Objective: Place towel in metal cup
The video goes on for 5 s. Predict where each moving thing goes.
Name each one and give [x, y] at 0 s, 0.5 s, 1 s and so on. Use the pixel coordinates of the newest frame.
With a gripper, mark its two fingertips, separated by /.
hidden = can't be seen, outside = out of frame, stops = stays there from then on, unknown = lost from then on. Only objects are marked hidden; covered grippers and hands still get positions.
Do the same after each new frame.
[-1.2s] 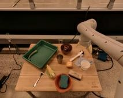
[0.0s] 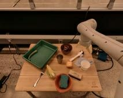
robot's right gripper: [90, 55]/[77, 49] [90, 55]/[77, 49] [90, 55]/[77, 49] [89, 55]/[78, 49] [89, 60]/[78, 53] [89, 64]/[79, 57] [90, 63]/[79, 57] [90, 64]/[79, 58] [90, 66]/[79, 61] [89, 67]/[79, 62] [85, 65]/[81, 63]

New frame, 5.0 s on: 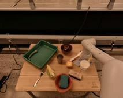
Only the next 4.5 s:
light blue towel: [82, 62] [83, 61] [81, 59] [76, 55] [70, 55] [66, 57] [63, 57] [61, 57] [60, 57] [58, 57]
robot's right gripper: [85, 65]/[81, 63] [84, 64]/[84, 64] [82, 60]/[82, 60] [77, 54]/[76, 54] [70, 55]/[69, 55] [65, 57]/[65, 57] [62, 57]/[61, 57] [64, 58]/[57, 57] [65, 57]/[54, 56] [66, 57]/[54, 55]

